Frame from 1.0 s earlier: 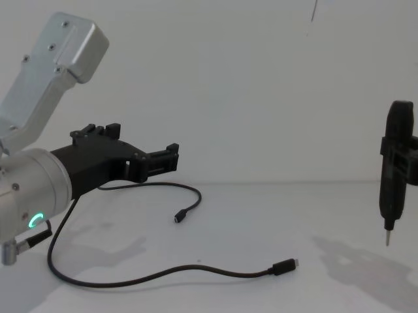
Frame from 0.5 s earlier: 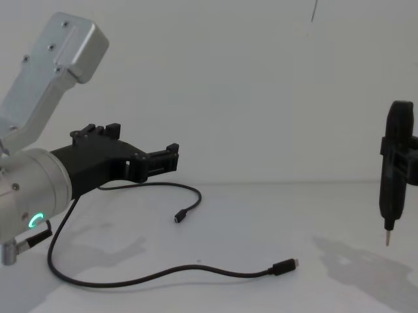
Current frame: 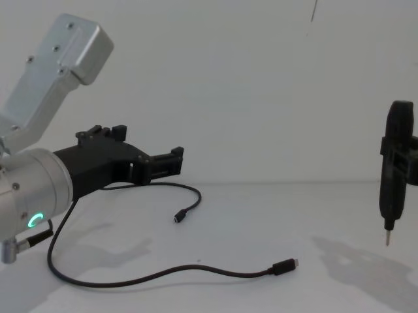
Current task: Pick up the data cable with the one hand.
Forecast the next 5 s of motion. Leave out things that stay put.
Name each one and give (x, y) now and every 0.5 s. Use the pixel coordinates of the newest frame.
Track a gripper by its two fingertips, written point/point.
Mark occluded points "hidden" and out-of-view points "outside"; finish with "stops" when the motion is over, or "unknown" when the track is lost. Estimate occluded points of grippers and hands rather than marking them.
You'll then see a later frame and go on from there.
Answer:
black data cable: (155, 239) (155, 239) (155, 239) (155, 239) (155, 239) (155, 239) (155, 239) (155, 239) (152, 232) (154, 217) (160, 202)
robot's left gripper: (130, 126)/(182, 151) (152, 144)/(198, 175) (148, 178)/(180, 217) (142, 193)/(166, 233) (154, 210)/(175, 250) (174, 229)/(193, 270) (192, 244)/(207, 279) (200, 257)/(207, 273) (199, 257)/(201, 260) (200, 213)/(202, 216) (202, 188)/(204, 191)

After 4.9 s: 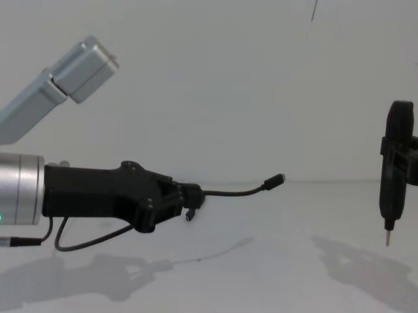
black voltage tester pen: (395, 166) (391, 151) (366, 92) (338, 59) (317, 43) (310, 59) (306, 70) (304, 76) (302, 80) (297, 80) (293, 78)
robot's left gripper: (202, 191)/(204, 194) (202, 182)/(204, 185) (203, 179)/(204, 182) stops
robot's right gripper: (388, 147)/(404, 144) (386, 142)/(403, 139) (360, 71)/(377, 70) (327, 15)/(343, 14) (315, 21)/(330, 21) (305, 39)/(320, 39) (301, 51)/(316, 51) (296, 56)/(310, 55) (297, 62)/(311, 61) (289, 58)/(303, 57) (286, 58)/(300, 57)

